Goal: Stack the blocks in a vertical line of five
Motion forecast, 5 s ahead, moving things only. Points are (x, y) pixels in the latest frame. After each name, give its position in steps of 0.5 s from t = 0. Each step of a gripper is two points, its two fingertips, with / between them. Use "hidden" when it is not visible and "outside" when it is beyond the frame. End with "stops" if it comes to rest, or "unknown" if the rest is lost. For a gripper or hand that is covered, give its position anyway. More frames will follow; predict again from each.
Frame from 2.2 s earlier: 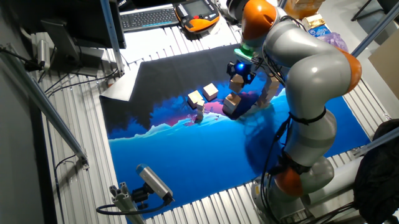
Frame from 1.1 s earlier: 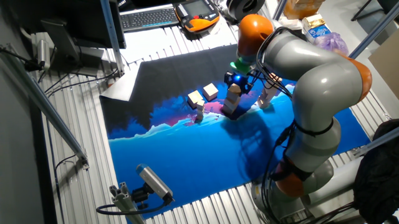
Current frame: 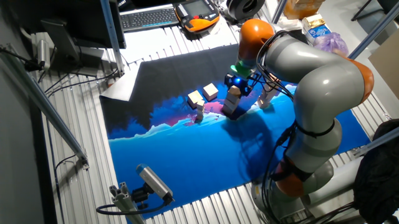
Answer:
gripper: (229, 91)/(238, 96) (229, 91)/(238, 97) (229, 91)/(238, 97) (228, 91)/(238, 97) (228, 91)/(238, 97) (227, 89)/(240, 97) (227, 85)/(241, 94) (231, 81)/(242, 88) (235, 83)/(239, 85) (237, 84)/(237, 84) (232, 84)/(233, 85)

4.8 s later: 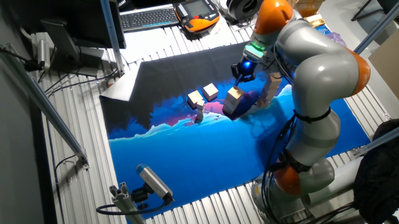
gripper: (235, 84)/(236, 84) (230, 83)/(232, 84) (235, 83)/(235, 83) (235, 83)/(235, 83) (235, 83)/(235, 83) (235, 83)/(235, 83) (232, 84)/(232, 84) (226, 84)/(226, 84) (217, 85)/(219, 86) (212, 83)/(216, 87) (207, 83)/(214, 89)

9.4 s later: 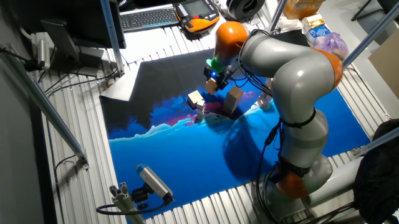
wooden cube block: (211, 86) (212, 86) (214, 85) (217, 83) (222, 82) (224, 81) (228, 81) (233, 81) (235, 83) stops
gripper: (208, 81)/(216, 89) (208, 81)/(216, 89) (209, 81)/(217, 88) (213, 79)/(221, 87) (217, 77)/(226, 85) (220, 76)/(228, 84) (223, 75)/(232, 83) (228, 77)/(237, 84) (231, 79)/(241, 86) stops

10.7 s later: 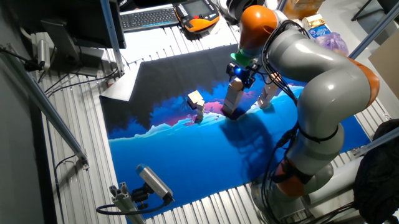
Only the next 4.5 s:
gripper: (231, 80)/(241, 89) (231, 80)/(241, 89) (231, 80)/(241, 89) (231, 80)/(242, 89) (229, 79)/(243, 89) (230, 76)/(244, 86) (229, 73)/(240, 83) (228, 75)/(235, 81) (231, 78)/(232, 79) (232, 78)/(232, 78)

